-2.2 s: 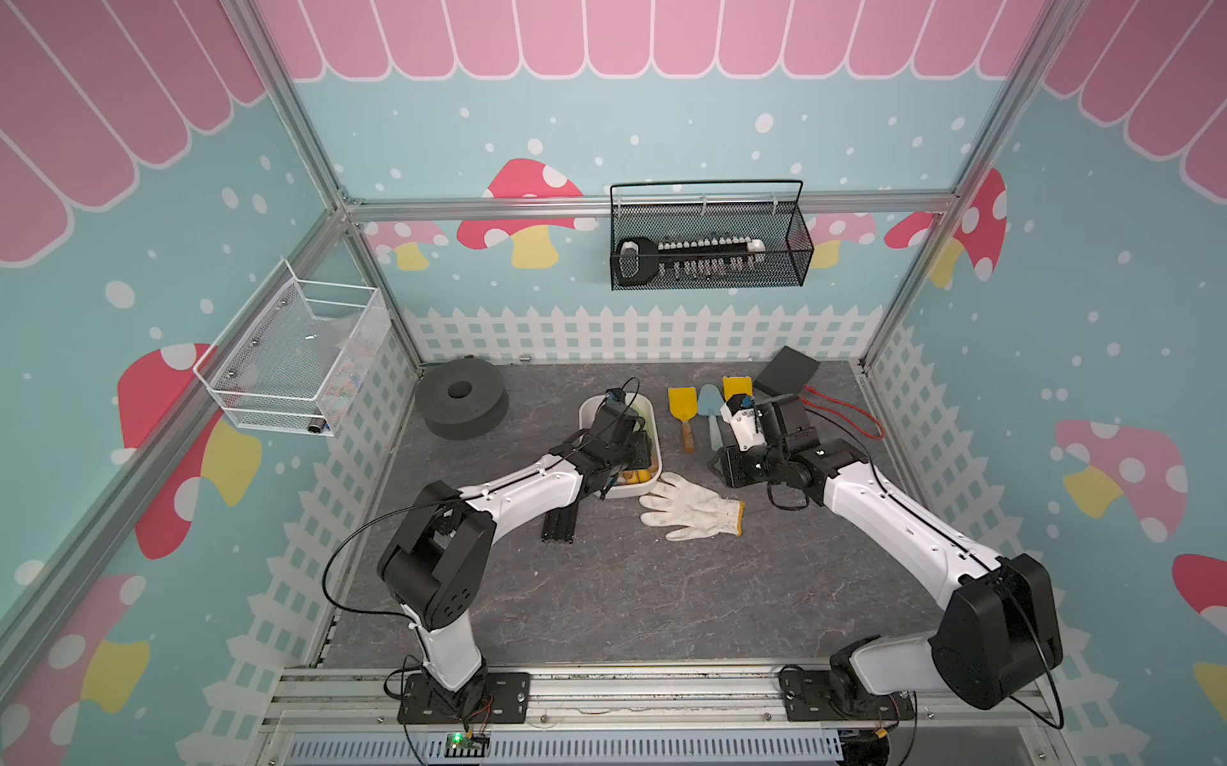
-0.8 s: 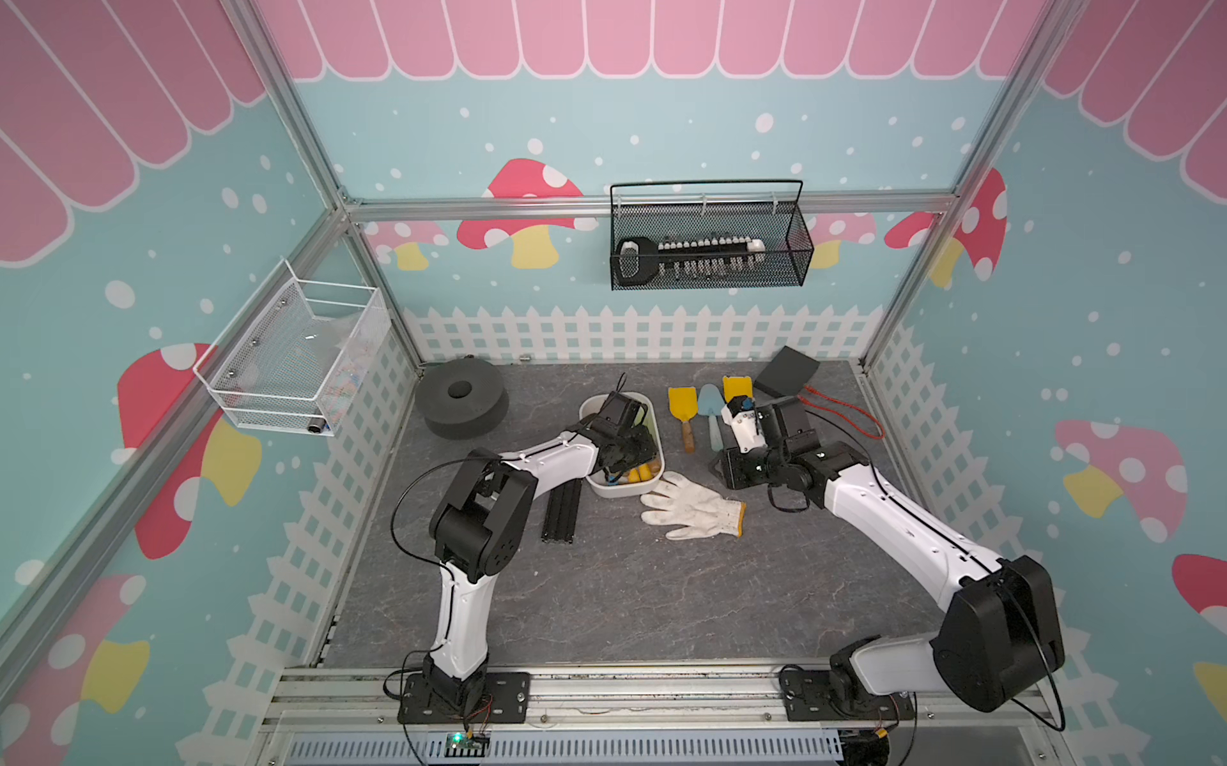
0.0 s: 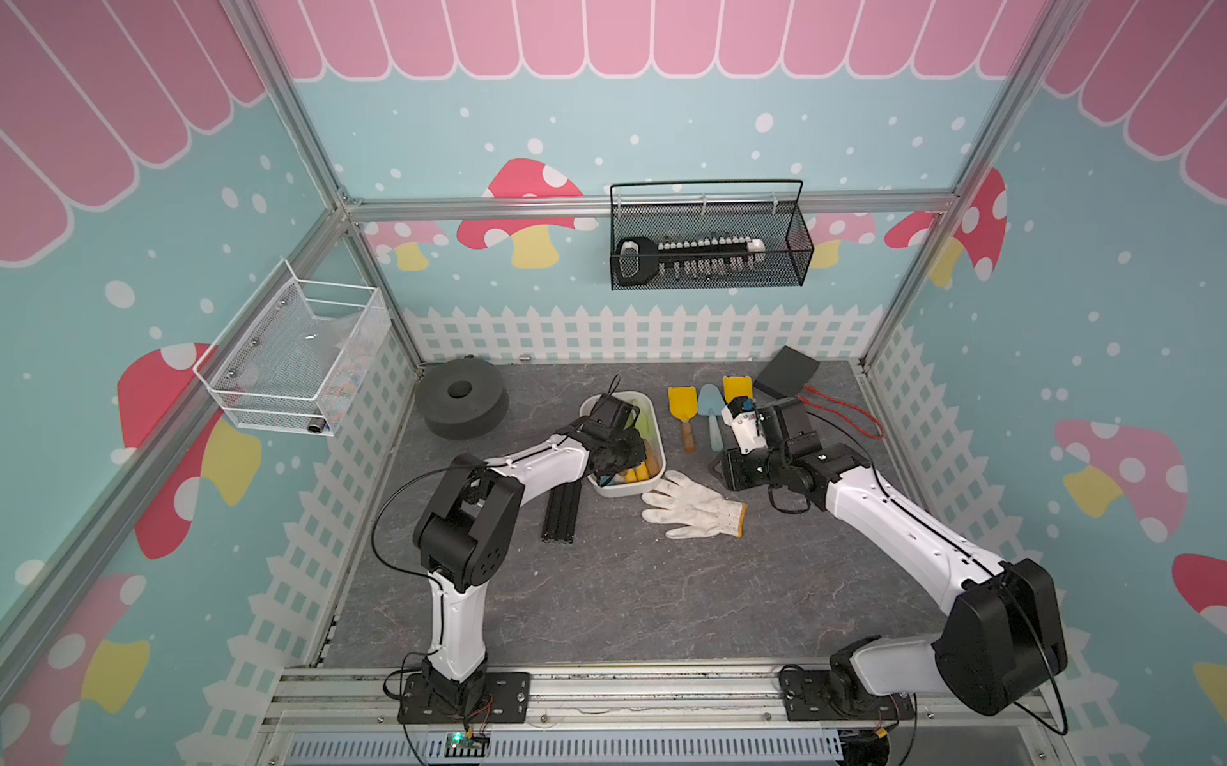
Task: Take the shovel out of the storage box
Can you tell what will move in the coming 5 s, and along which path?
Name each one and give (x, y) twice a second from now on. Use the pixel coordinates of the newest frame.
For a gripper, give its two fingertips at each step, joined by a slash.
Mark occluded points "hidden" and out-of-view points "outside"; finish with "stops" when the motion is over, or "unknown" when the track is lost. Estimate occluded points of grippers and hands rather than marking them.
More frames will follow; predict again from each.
light green shovel with wooden handle: (642, 440) (638, 435) (638, 435) (638, 433) (637, 427) (635, 429) (637, 445) (646, 456) (645, 455) (648, 452) (675, 443)
robot's left gripper: (636, 455)/(640, 453) (625, 436)/(637, 432) (633, 427)/(644, 423) (635, 418)/(641, 416) (635, 417)/(636, 417) (618, 401)/(618, 400) (626, 442)/(627, 442) (633, 446)/(633, 446) (632, 447)/(633, 447) (621, 449)/(640, 450) (613, 463)/(637, 467)
robot's right gripper: (709, 468)/(726, 464) (709, 467)/(725, 464) (707, 467)/(724, 464) (706, 468)/(723, 464) (706, 467)/(722, 464) (704, 468)/(722, 463) (679, 488)/(698, 478) (656, 513)/(679, 501) (643, 503)/(660, 496) (648, 502)/(658, 498) (680, 492)/(690, 489)

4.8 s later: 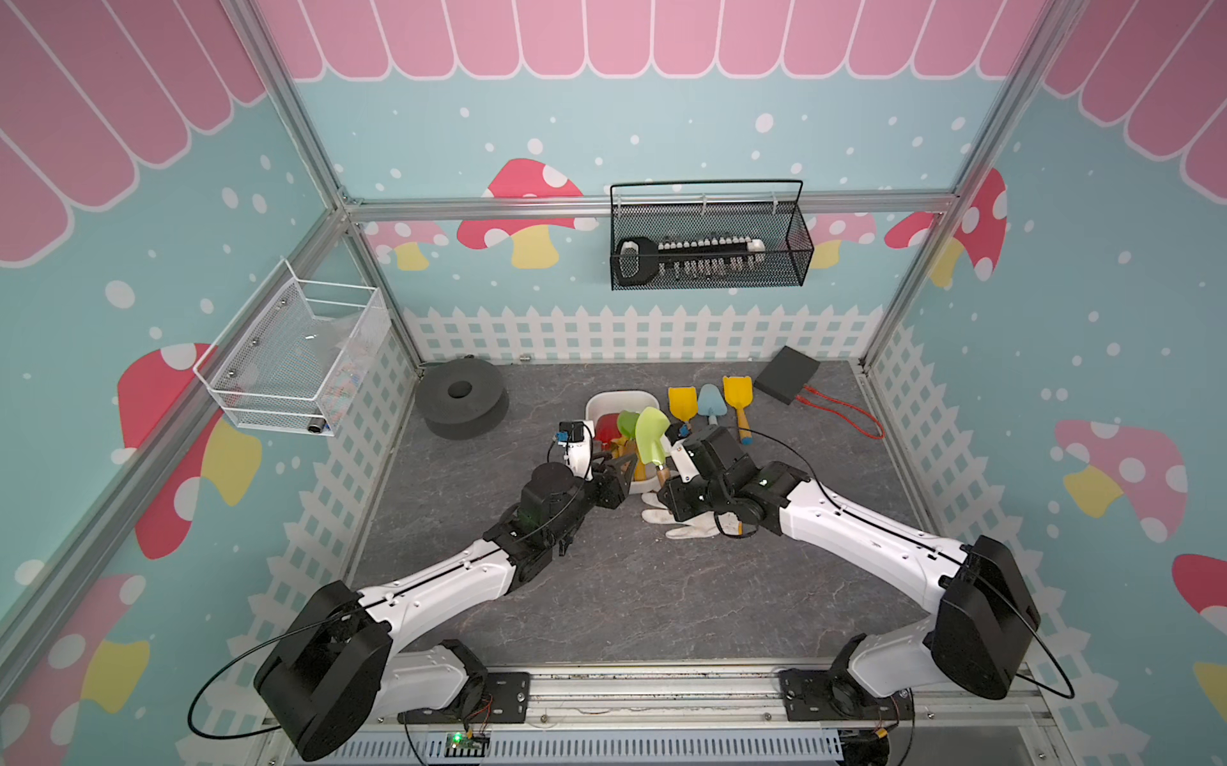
light green shovel with wooden handle: (654, 448) (708, 436) (749, 429) (768, 429) stops
robot's right gripper: (661, 495)/(671, 491) (710, 478)/(721, 476) (748, 467)/(758, 467) (767, 463)/(777, 464) (773, 455)/(783, 456) (773, 454)/(783, 455) (771, 451)/(787, 453) (779, 435)/(799, 437) (725, 478)/(743, 476) (722, 490)/(739, 487) (722, 492)/(739, 489)

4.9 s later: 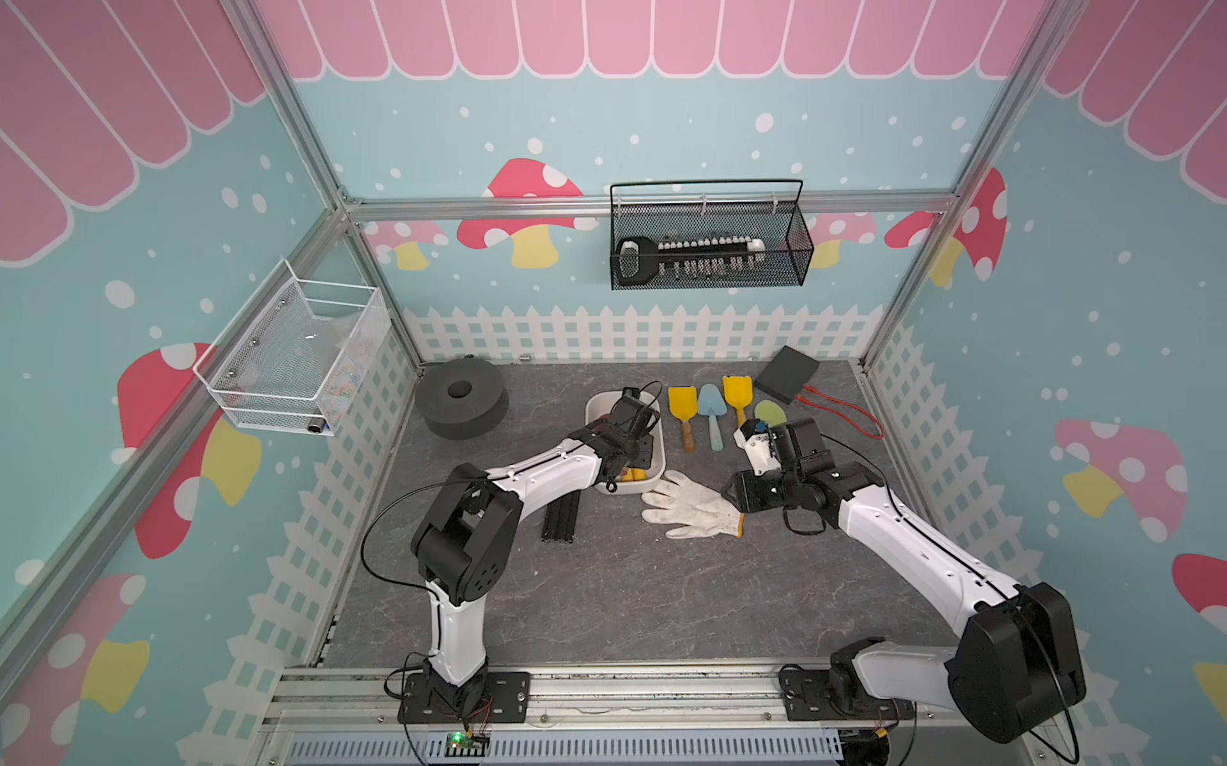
bright green pointed trowel with wooden handle: hidden hidden hidden (627, 421) (627, 425) (651, 422) (674, 417) (680, 413) (679, 407) (683, 411) (700, 433)
robot's left gripper: (627, 444)/(644, 446) (625, 450)/(641, 453) (624, 452)/(633, 453) (620, 439)/(629, 441) (619, 453)/(628, 453) (645, 458)/(652, 460) (663, 447)/(668, 448) (670, 448)/(674, 449) (671, 446)/(676, 447) (666, 446)/(677, 449) (638, 450)/(656, 453)
robot's right gripper: (722, 492)/(739, 489) (721, 493)/(738, 489) (721, 492)/(737, 489) (720, 492)/(737, 489) (712, 489)/(726, 484) (694, 485)/(706, 477) (677, 481)/(686, 472) (660, 474)/(667, 467) (654, 473)/(658, 469) (661, 476)/(665, 473) (687, 491)/(695, 488)

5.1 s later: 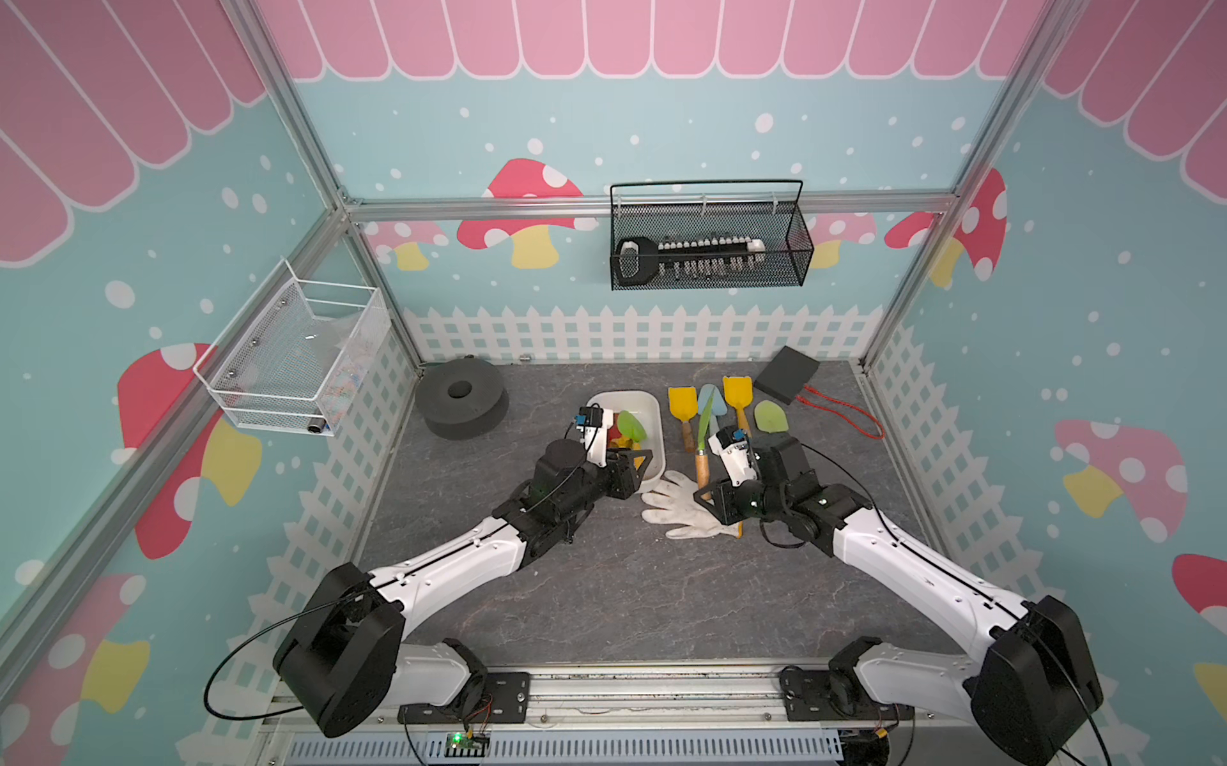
bright green pointed trowel with wooden handle: (704, 439) (740, 440) (774, 427) (793, 435) stops
robot's left gripper: (632, 452)/(651, 455) (613, 467)/(634, 471) (614, 468)/(636, 472) (616, 470)/(638, 474) (619, 471)/(639, 475) (620, 471)/(640, 476) (621, 472)/(642, 477) (620, 472)/(641, 477) (609, 469)/(631, 473) (612, 447)/(633, 448) (604, 460)/(622, 460)
robot's right gripper: (696, 495)/(704, 492) (745, 500)/(756, 497) (786, 485)/(797, 483) (808, 484)/(819, 482) (810, 484)/(820, 482) (811, 480)/(821, 478) (807, 478)/(825, 474) (804, 465)/(828, 462) (758, 481)/(779, 478) (728, 498)/(745, 494) (727, 497)/(744, 492)

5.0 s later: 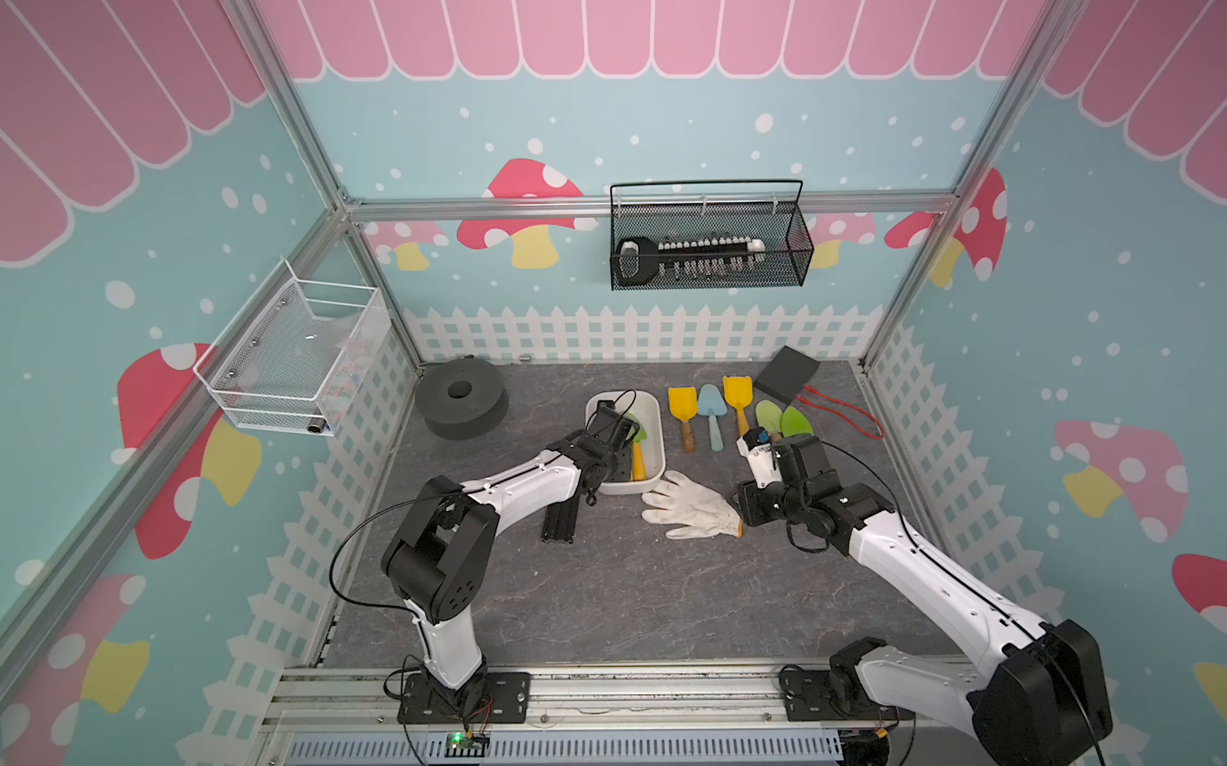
robot's left gripper: (604, 459)/(622, 460) (600, 462)/(619, 464) (603, 466)/(613, 467) (607, 459)/(617, 460) (613, 459)/(613, 459) (600, 461)/(617, 464) (595, 465)/(611, 469) (599, 469)/(607, 471) stops

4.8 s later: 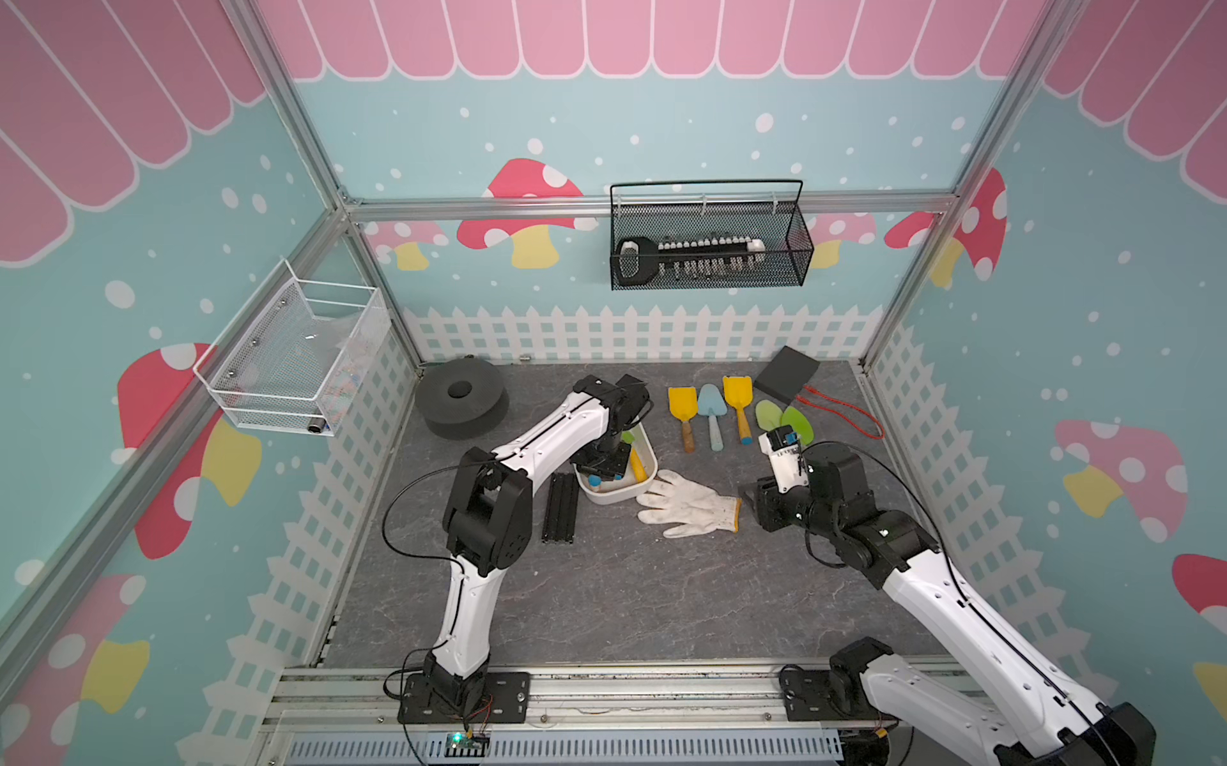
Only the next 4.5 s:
yellow plastic scoop shovel: hidden hidden (621, 456) (620, 454) (639, 441) (670, 420) (690, 417) (707, 423) stops
robot's left gripper: (591, 475)/(602, 478) (596, 474)/(607, 477) (595, 487)/(607, 490) (597, 494)/(609, 498) (617, 484)/(629, 488) (650, 470)/(662, 475) (672, 467)/(683, 472) (684, 472)/(695, 479) (689, 473)/(701, 480) (683, 471)/(708, 487)
robot's right gripper: (739, 490)/(758, 484) (741, 489)/(761, 483) (742, 490)/(762, 484) (741, 491)/(761, 485) (720, 496)/(742, 490) (700, 478)/(719, 477) (691, 461)/(705, 462) (686, 452)/(702, 454) stops

